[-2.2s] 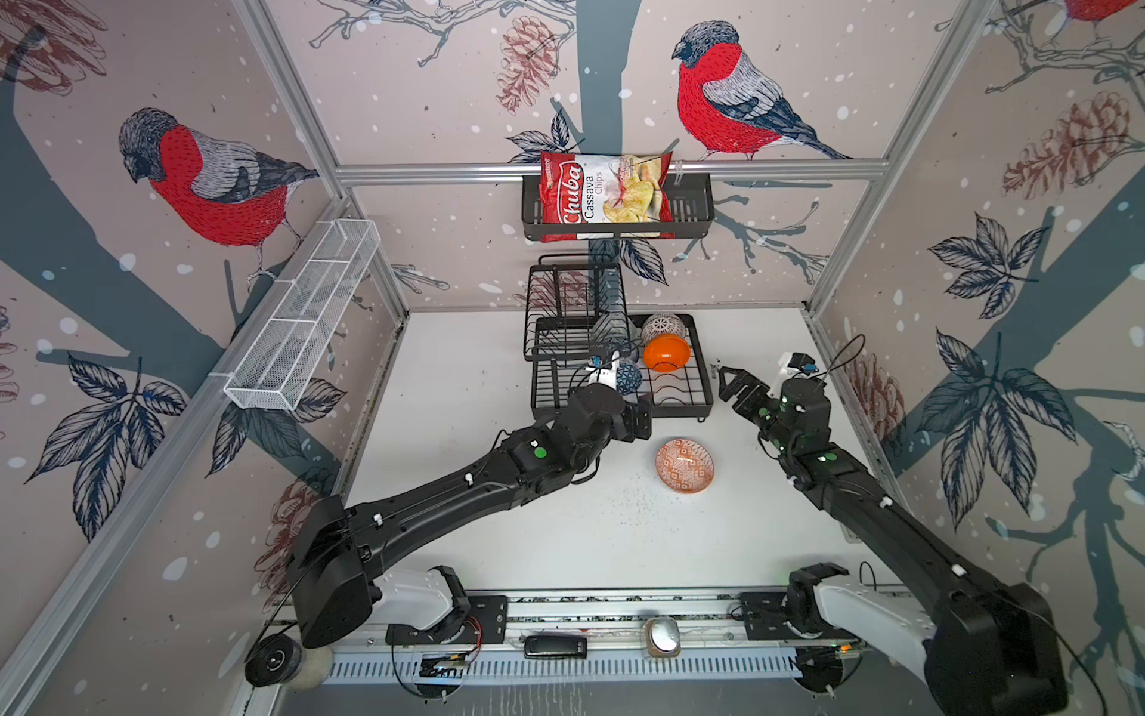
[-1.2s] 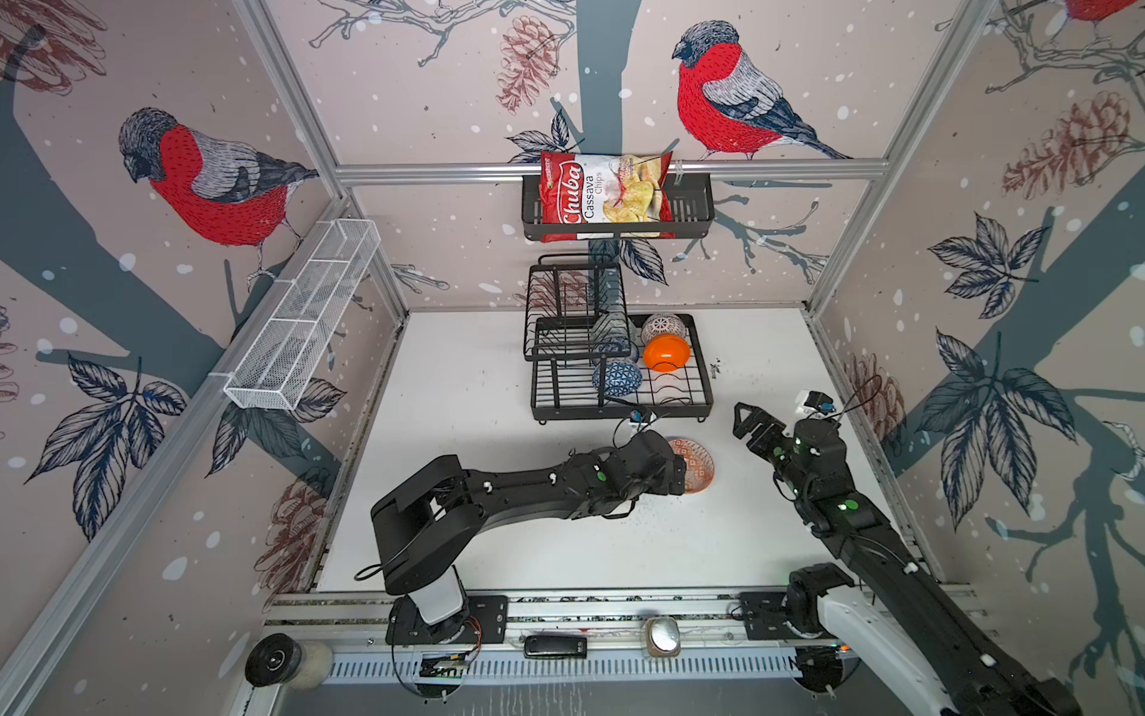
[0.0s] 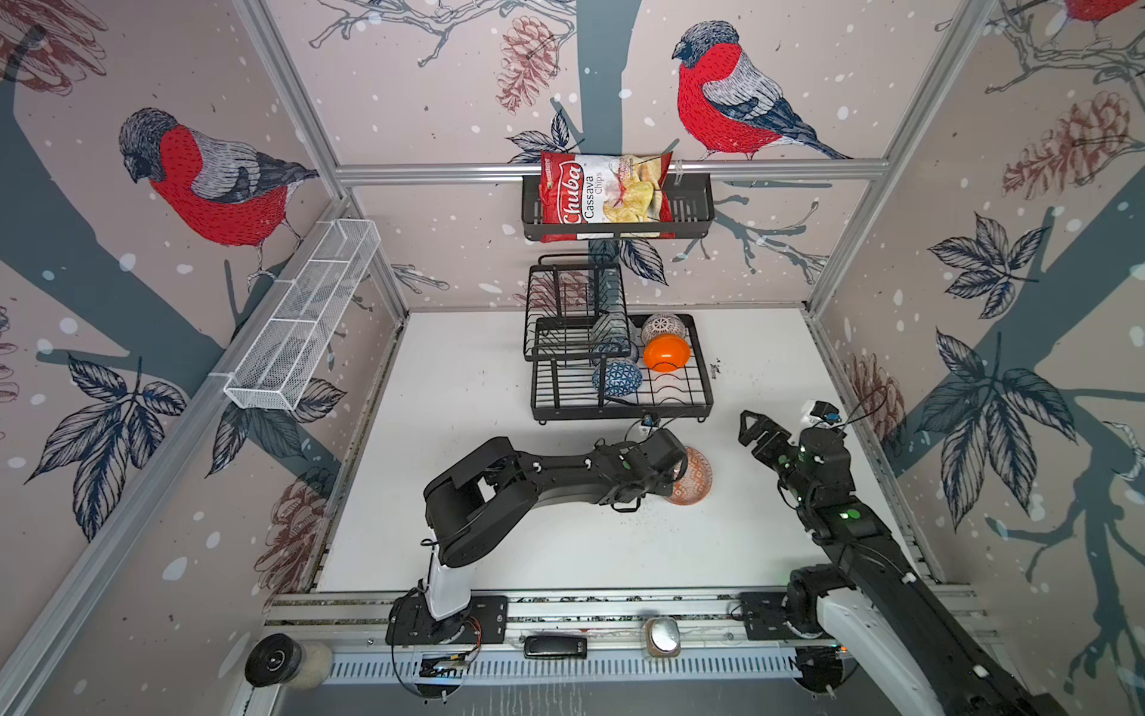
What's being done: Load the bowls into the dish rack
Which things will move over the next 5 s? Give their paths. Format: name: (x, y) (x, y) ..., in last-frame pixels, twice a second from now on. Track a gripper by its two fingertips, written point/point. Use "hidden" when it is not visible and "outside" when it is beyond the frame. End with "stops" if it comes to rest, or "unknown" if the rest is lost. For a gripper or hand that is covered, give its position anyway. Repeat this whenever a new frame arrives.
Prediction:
red and blue patterned bowl: (683, 474) (679, 470) (677, 439) (705, 394) (723, 363) (720, 358) (711, 357) stops
robot's left gripper: (655, 471)/(661, 472) (652, 464)/(655, 465) (646, 429)/(649, 429) (676, 380)/(680, 380) (691, 351)/(695, 351) (687, 347)/(690, 348) (679, 352)/(683, 353) (679, 347)/(682, 347) (676, 353)/(679, 353) (673, 350)/(677, 351) (672, 349)/(693, 353)
robot's right gripper: (744, 414)/(777, 437) (746, 417)/(778, 441) (754, 408)/(783, 433) (775, 348)/(791, 376) (776, 334)/(771, 363) (753, 334)/(740, 361) (741, 316)/(727, 340) (738, 318)/(723, 341) (723, 317)/(712, 337) (712, 329)/(712, 330) (721, 333)/(720, 336)

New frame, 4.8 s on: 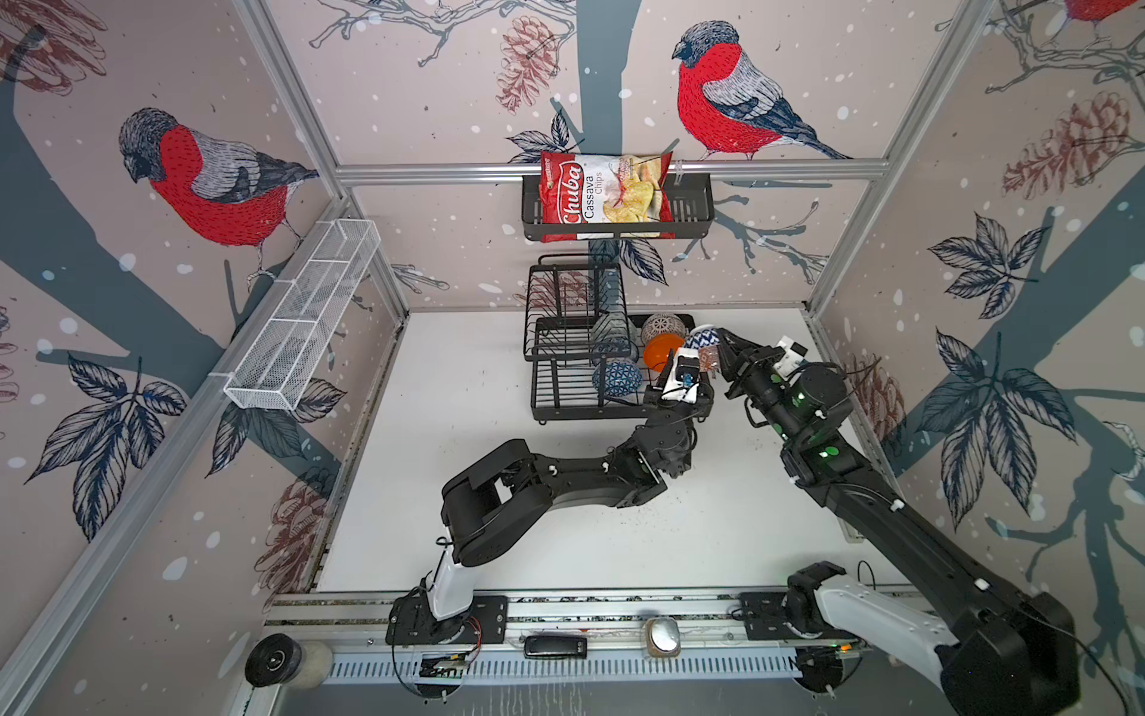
red and blue patterned bowl: (705, 351) (713, 352) (720, 353) (725, 353) (718, 355) (692, 358) (673, 358) (666, 363) stops
robot's left gripper: (672, 350)/(685, 352) (662, 354)/(700, 362) (655, 362)/(707, 378) (647, 352)/(696, 372) (628, 340)/(673, 359) (626, 358)/(667, 377) stops
robot's right gripper: (720, 330)/(718, 332) (726, 333)/(724, 335) (737, 334)/(736, 336) (746, 328)/(745, 331) (725, 342)/(725, 344) (690, 346)/(690, 347) (670, 344)/(670, 346) (662, 352)/(663, 353) stops

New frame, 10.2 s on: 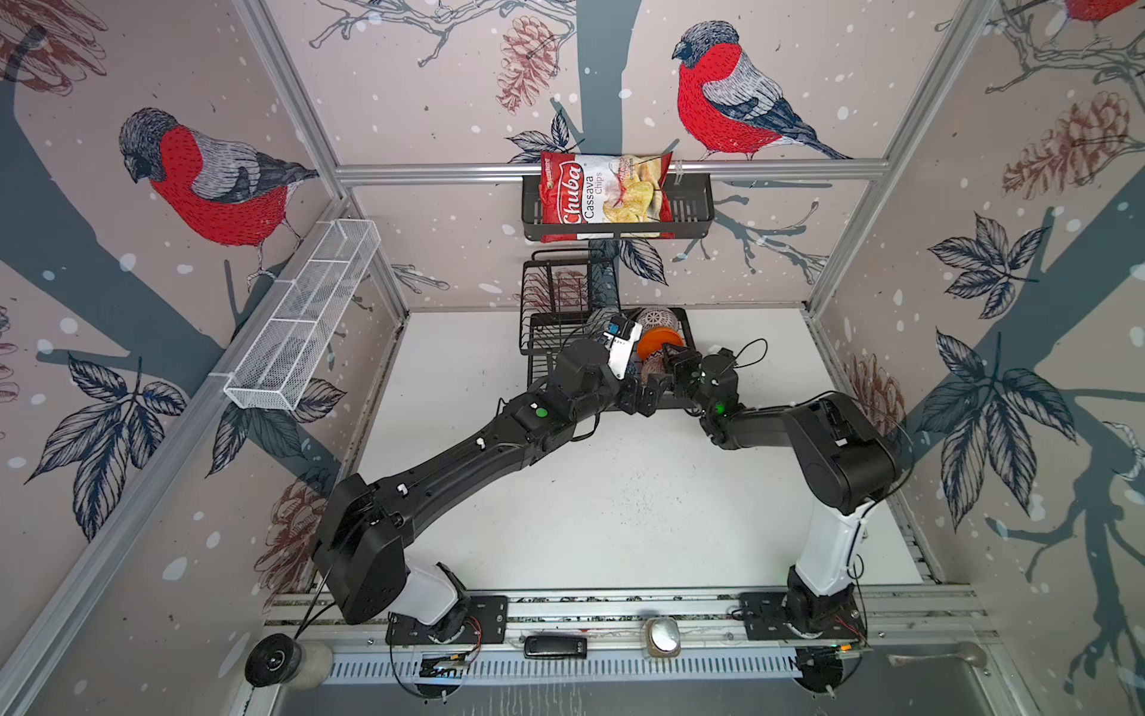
robot's left gripper: (628, 359)/(670, 378) (629, 359)/(670, 378) (628, 358)/(670, 378) (616, 356)/(658, 376) (492, 304)/(541, 301) (398, 375)/(444, 352) (406, 426)/(446, 404) (418, 419)/(461, 401) (423, 407)/(468, 393) (422, 408)/(466, 394) (427, 426)/(473, 415)
robot's right gripper: (664, 344)/(664, 358) (663, 343)/(663, 360) (667, 342)/(668, 366) (675, 334)/(679, 364) (735, 300)/(755, 329) (809, 348)/(843, 383) (802, 398)/(841, 430) (793, 399)/(834, 427) (785, 397)/(829, 420) (782, 393)/(827, 414) (782, 403)/(827, 423)

